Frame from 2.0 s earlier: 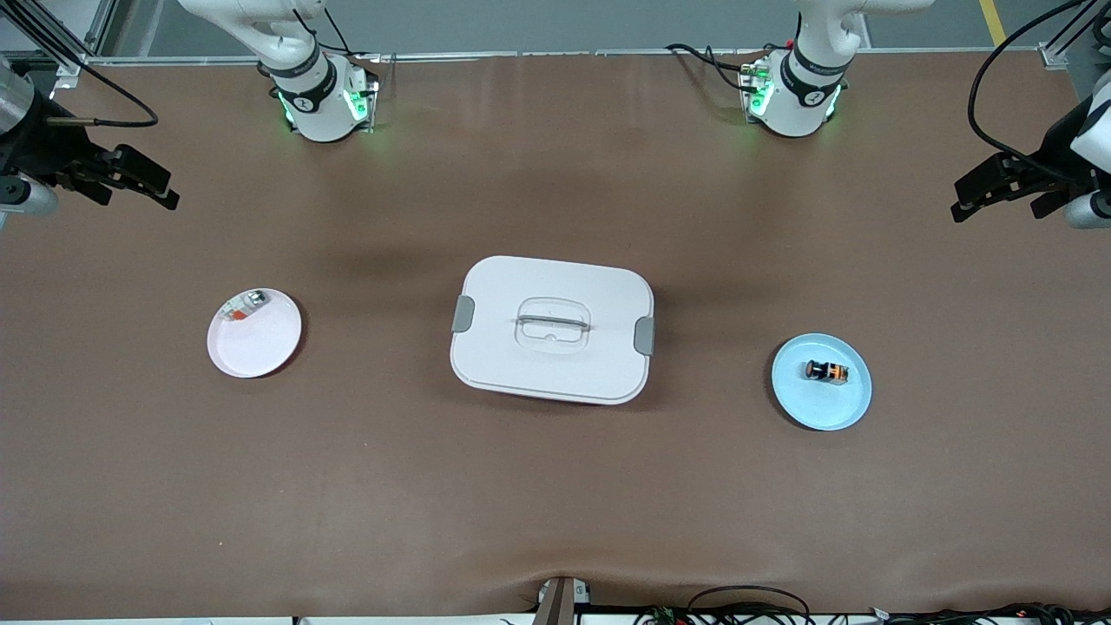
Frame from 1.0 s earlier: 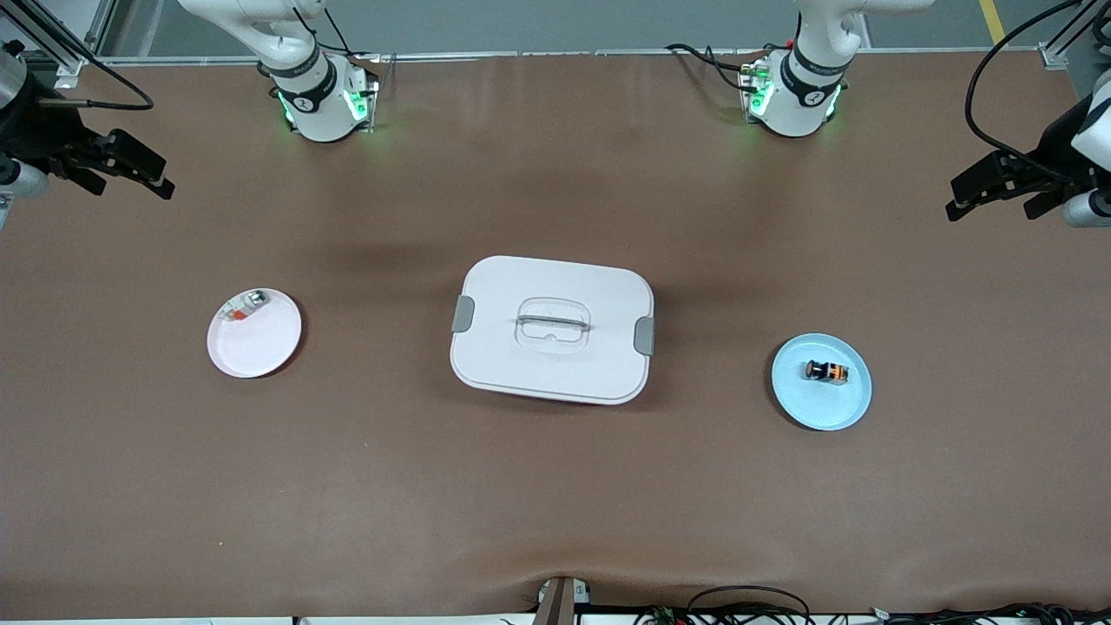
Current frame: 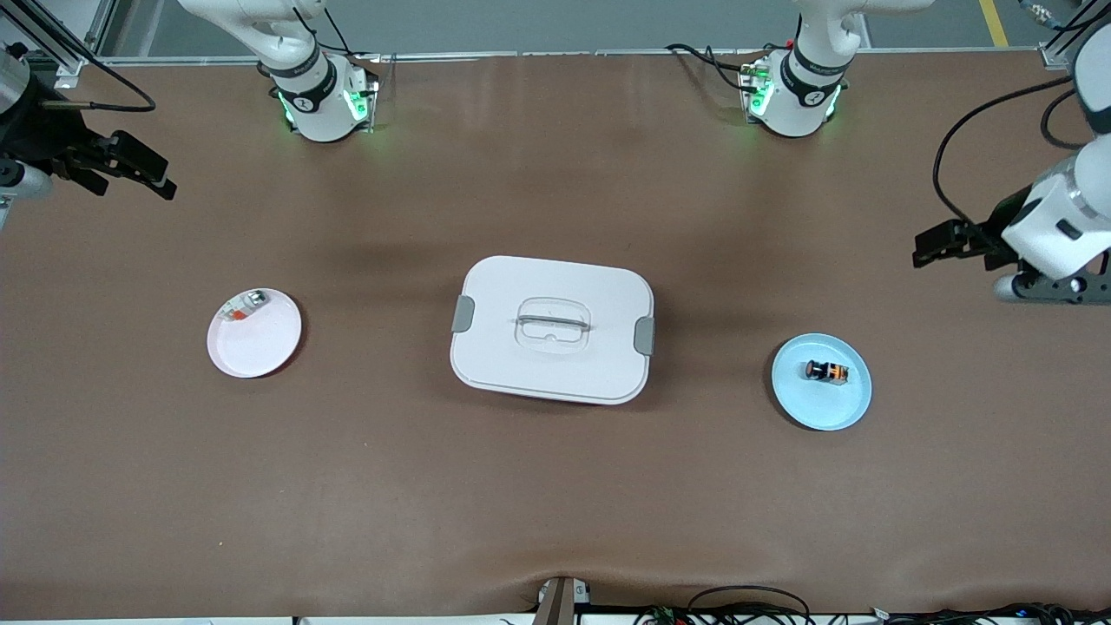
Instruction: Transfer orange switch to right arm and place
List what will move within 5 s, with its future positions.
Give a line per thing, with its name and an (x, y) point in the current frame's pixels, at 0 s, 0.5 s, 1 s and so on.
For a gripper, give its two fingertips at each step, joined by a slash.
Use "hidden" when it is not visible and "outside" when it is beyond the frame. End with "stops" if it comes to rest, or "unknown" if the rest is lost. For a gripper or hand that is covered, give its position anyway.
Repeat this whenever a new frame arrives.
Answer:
orange and black switch: (826, 371) (826, 371) (826, 371) (826, 371) (826, 371) (826, 371) (826, 371) (826, 371) (826, 371) (826, 371) (832, 346)
robot's left gripper: (916, 264)/(982, 266) (888, 310)/(949, 312) (877, 342)/(934, 350) (846, 358)/(899, 368) (826, 360)/(875, 370) (814, 362)/(861, 373) (809, 368)/(855, 379) (805, 367)/(850, 377) (808, 369)/(844, 377) (810, 370)/(844, 378) (819, 352)/(855, 359)
robot's right gripper: (108, 190)/(171, 194) (108, 190)/(171, 194) (107, 190)/(171, 194) (107, 191)/(170, 195) (107, 191)/(170, 195) (107, 191)/(170, 195) (107, 193)/(169, 197) (108, 200)/(169, 205) (114, 210)/(174, 216) (131, 223)/(190, 229) (147, 247)/(204, 252)

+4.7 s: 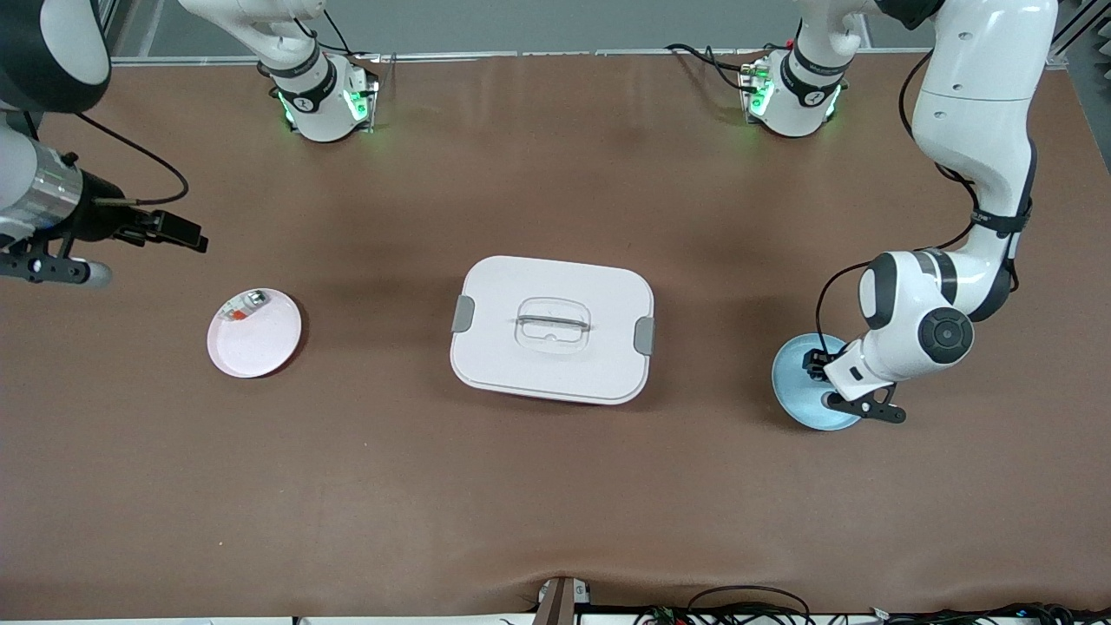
orange and black switch: (826, 371) (836, 332) (845, 292) (803, 254) (759, 216) (708, 197) (644, 209) (597, 220) (552, 230) stops
robot's left gripper: (811, 370)/(846, 377) (828, 337)/(864, 343) (837, 294)/(879, 292) (807, 275)/(846, 262) (761, 224)/(794, 203) (689, 213)/(711, 179) (624, 242)/(637, 198) (537, 265)/(549, 221) (531, 267)/(542, 222) stops
robot's right gripper: (145, 239)/(202, 245) (149, 247)/(205, 253) (151, 246)/(207, 251) (150, 244)/(206, 249) (188, 244)/(235, 247) (272, 249)/(313, 241) (347, 259)/(387, 247) (420, 246)/(456, 232) (467, 238)/(506, 222) (495, 224)/(533, 208) (516, 215)/(554, 198)

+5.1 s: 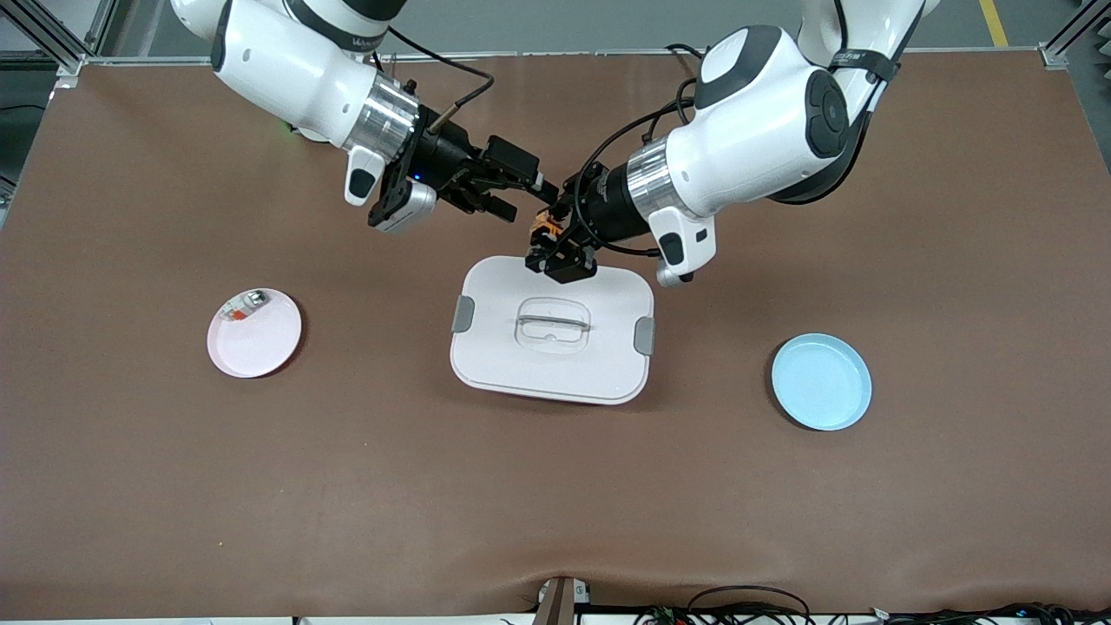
orange and black switch: (545, 231) (545, 231) (545, 231) (545, 231) (545, 231) (545, 231) (548, 233) (552, 241) (521, 266) (440, 293) (376, 309)
robot's left gripper: (528, 267)/(537, 222) (528, 267)/(537, 223) (528, 267)/(537, 223) (528, 268)/(538, 223) (528, 268)/(538, 223) (529, 268)/(539, 224) (531, 274)/(542, 220) (535, 279)/(547, 219) (565, 286)/(578, 226) (631, 268)/(651, 214) (698, 263)/(722, 217)
robot's right gripper: (518, 216)/(557, 199) (521, 234)/(562, 218) (531, 239)/(572, 224) (542, 242)/(572, 230) (550, 244)/(571, 236) (552, 244)/(571, 237) (556, 244)/(575, 237) (556, 250)/(576, 242) (526, 268)/(547, 252) (437, 302)/(453, 280) (363, 319)/(374, 297)

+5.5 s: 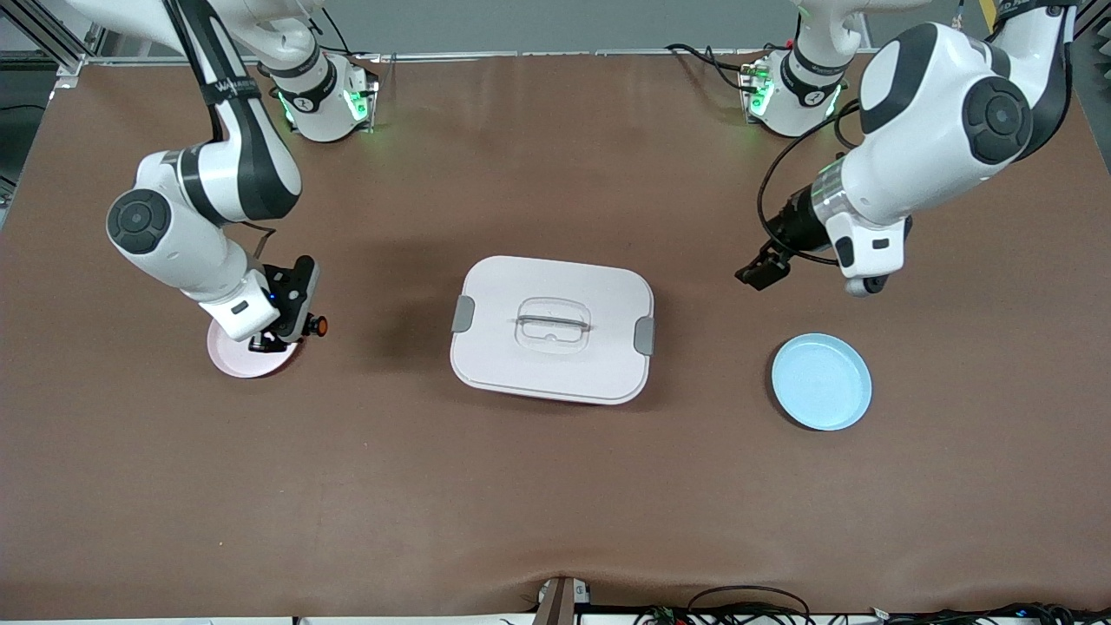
orange and black switch: (307, 325) (266, 322) (258, 319) (263, 322) (264, 327) (264, 331) stops
robot's left gripper: (740, 278)/(766, 233) (779, 287)/(815, 251) (825, 286)/(881, 276) (879, 294)/(940, 288) (927, 283)/(991, 274) (950, 269)/(1019, 264) (949, 269)/(1018, 264) (935, 254)/(1004, 249) (935, 216)/(1005, 210) (934, 205)/(1003, 199) (941, 209)/(1012, 203)
robot's right gripper: (295, 340)/(302, 319) (243, 338)/(250, 320) (249, 332)/(255, 314) (256, 335)/(262, 317) (256, 339)/(261, 321) (256, 341)/(262, 323) (248, 355)/(258, 322) (243, 353)/(254, 310) (242, 332)/(266, 290) (228, 283)/(270, 251) (185, 255)/(239, 234)

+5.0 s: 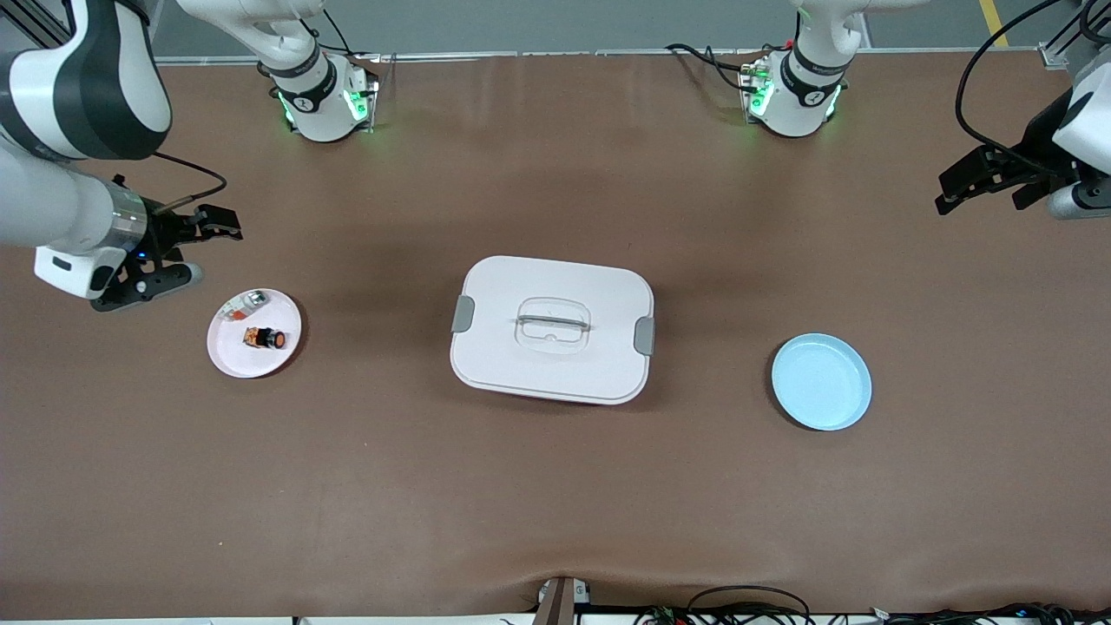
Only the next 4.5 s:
robot's right gripper: (182, 254)/(237, 234) (139, 254)/(201, 239) (101, 241)/(166, 235) (94, 231)/(160, 230) (91, 223)/(157, 222) (79, 222)/(147, 221) (77, 216)/(145, 216) (87, 205)/(154, 205) (96, 202)/(163, 206) (102, 201)/(167, 203)

